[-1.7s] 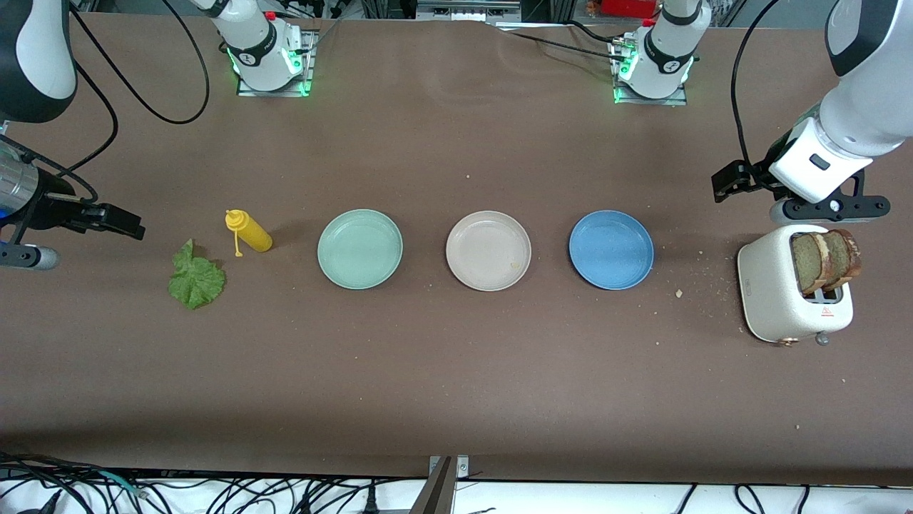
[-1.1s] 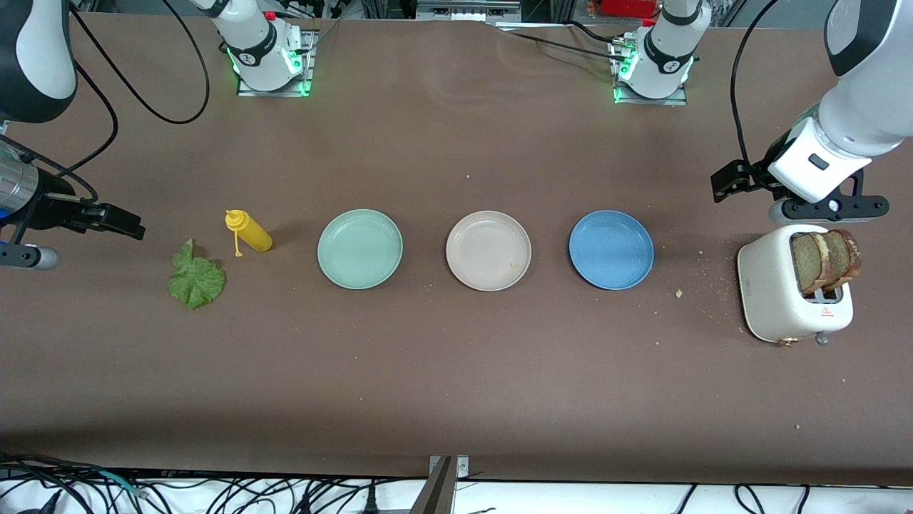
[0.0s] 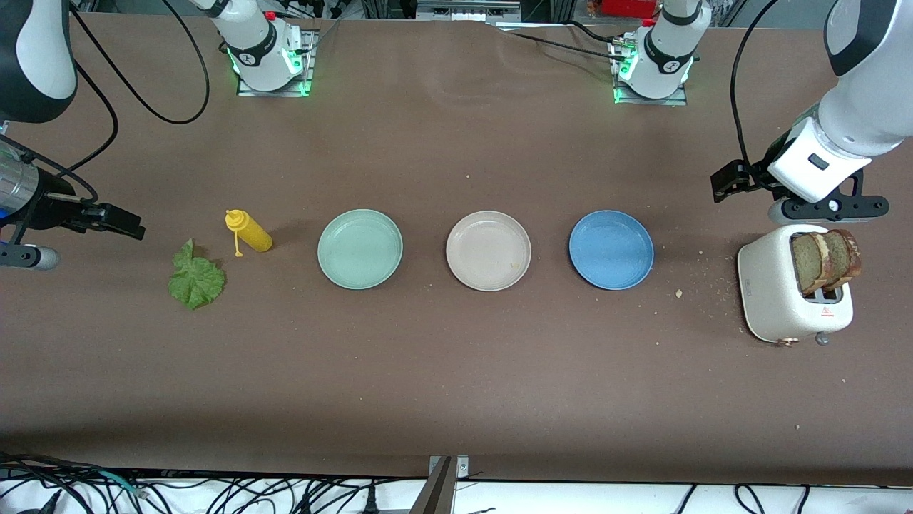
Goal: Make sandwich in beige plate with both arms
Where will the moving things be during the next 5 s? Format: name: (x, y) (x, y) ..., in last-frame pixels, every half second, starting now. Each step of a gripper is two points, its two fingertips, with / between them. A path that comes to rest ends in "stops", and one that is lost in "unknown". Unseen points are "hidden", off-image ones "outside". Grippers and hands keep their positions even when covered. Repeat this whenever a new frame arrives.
robot's left gripper: (717, 196)/(772, 194) (717, 196)/(772, 194) (717, 196)/(772, 194) (717, 195)/(771, 194) (717, 195)/(771, 194) (717, 195)/(771, 194) (717, 195)/(771, 194) (714, 189)/(769, 188) (717, 193)/(771, 192) (778, 233)/(832, 234) (801, 261)/(851, 265)
robot's right gripper: (87, 228)/(139, 234) (87, 228)/(139, 234) (87, 228)/(139, 234) (88, 228)/(140, 234) (81, 232)/(133, 238) (76, 235)/(128, 242) (57, 234)/(110, 243) (65, 230)/(117, 238) (65, 227)/(116, 239) (58, 225)/(108, 238) (57, 224)/(108, 238)

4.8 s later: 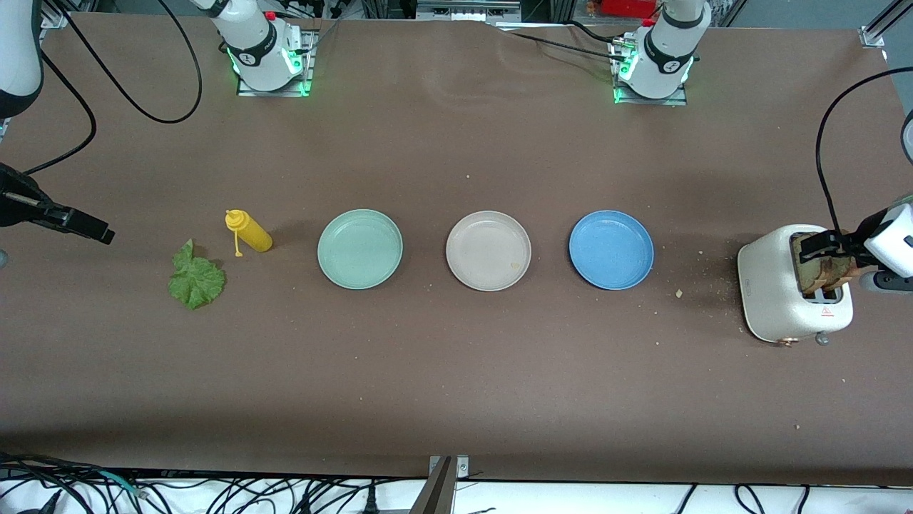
bread slice: (807, 263) (807, 263) (805, 262) (789, 248) (773, 235) (653, 222) (530, 233) (496, 241) (493, 247) stops
robot's left gripper: (803, 257)/(855, 261) (794, 262)/(839, 265) (805, 257)/(820, 258) (827, 247)/(832, 247) (817, 224)/(822, 225) (670, 214)/(673, 215) (538, 229)/(540, 231) (510, 242)/(511, 243) (502, 240)/(512, 252) (517, 244)/(535, 268) (558, 254)/(585, 281)
robot's right gripper: (58, 224)/(108, 238) (50, 223)/(100, 238) (28, 218)/(77, 237) (43, 221)/(92, 238) (73, 225)/(124, 237) (87, 234)/(138, 244) (81, 245)/(132, 255) (76, 245)/(127, 256) (78, 246)/(130, 256) (83, 247)/(135, 257) (106, 247)/(156, 250)

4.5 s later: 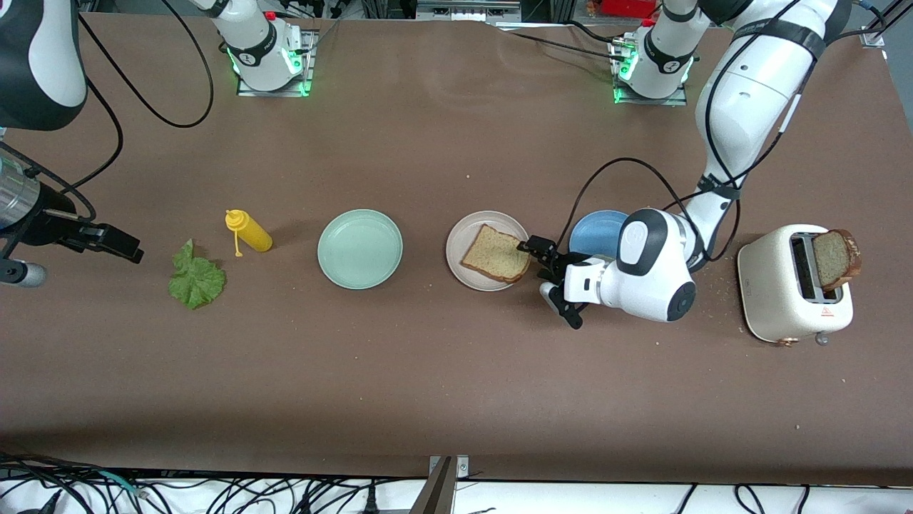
yellow mustard bottle: (250, 230) (250, 230) (250, 230) (250, 230) (250, 230) (250, 230) (250, 230) (251, 233) (251, 244) (247, 268) (259, 296)
robot's left gripper: (519, 245)/(537, 270) (564, 253)/(592, 281) (644, 230)/(692, 250) (736, 191)/(796, 201) (722, 185)/(780, 195) stops
robot's right gripper: (85, 247)/(136, 257) (110, 247)/(160, 248) (131, 241)/(168, 216) (154, 236)/(174, 197) (195, 242)/(208, 203) (213, 245)/(224, 208) (229, 251)/(240, 214) (246, 257)/(257, 221) (257, 253)/(263, 233) (256, 269)/(258, 265) (255, 297)/(256, 296)

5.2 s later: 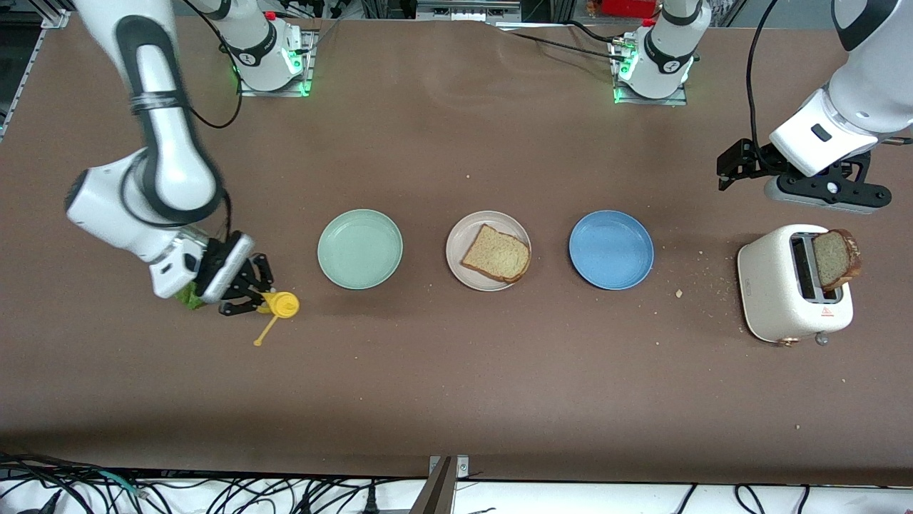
yellow mustard bottle: (277, 304) (354, 291) (380, 272) (404, 252) (398, 248) (364, 258) (331, 268) (279, 282) (241, 282) (247, 258) (253, 233)
robot's right gripper: (277, 305)/(278, 303) (349, 294)/(350, 293) (370, 279)/(371, 278) (398, 257)/(399, 255) (414, 239)/(414, 238) (419, 245)/(419, 244) (368, 264)/(368, 263) (261, 282)/(262, 280) (242, 280)/(243, 278) (257, 230)/(257, 228) (261, 219)/(261, 217)

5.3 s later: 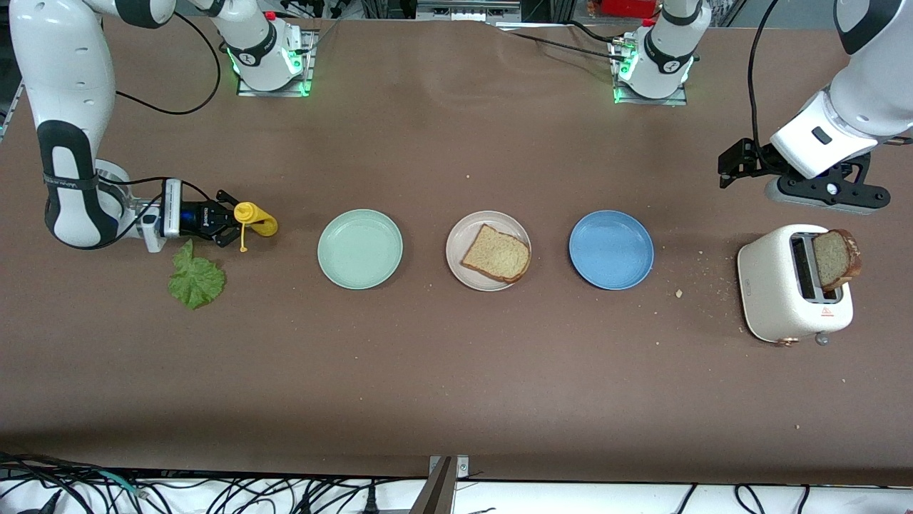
robot's right gripper: (263, 219)/(263, 217) (264, 220)/(264, 215) (254, 233)/(255, 202) (206, 247)/(209, 210) (148, 263)/(151, 221) (122, 269)/(130, 227) (103, 275)/(128, 241) (112, 296)/(157, 282) (156, 287)/(195, 281) (168, 281)/(205, 277) (177, 276)/(207, 273)

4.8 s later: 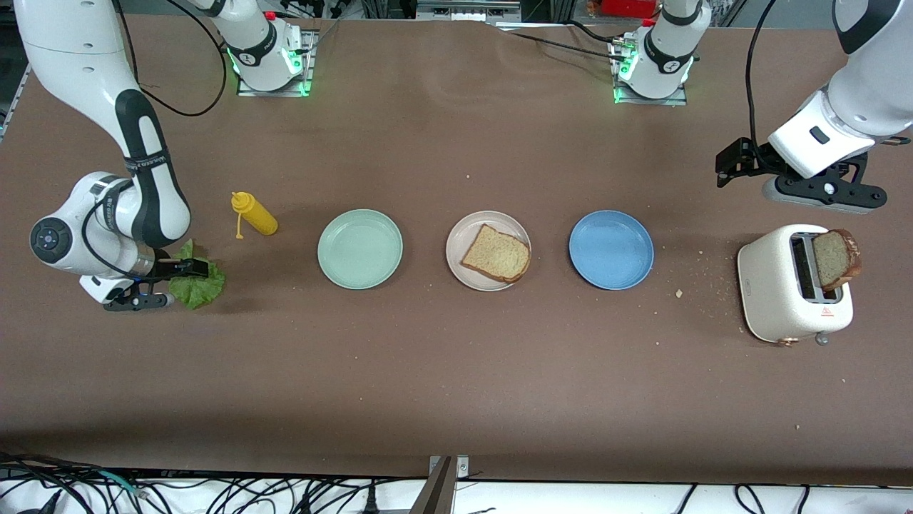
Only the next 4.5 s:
green lettuce leaf: (195, 278) (203, 276) (208, 274) (188, 273) (187, 264) (278, 256) (427, 261) (480, 257) (492, 256) (492, 259)
robot's right gripper: (168, 276)/(204, 273) (188, 276)/(203, 275) (194, 275)/(196, 275) (170, 274)/(172, 273) (152, 260)/(154, 259) (263, 251)/(264, 252) (419, 252)/(420, 253) (480, 251)/(481, 253) stops

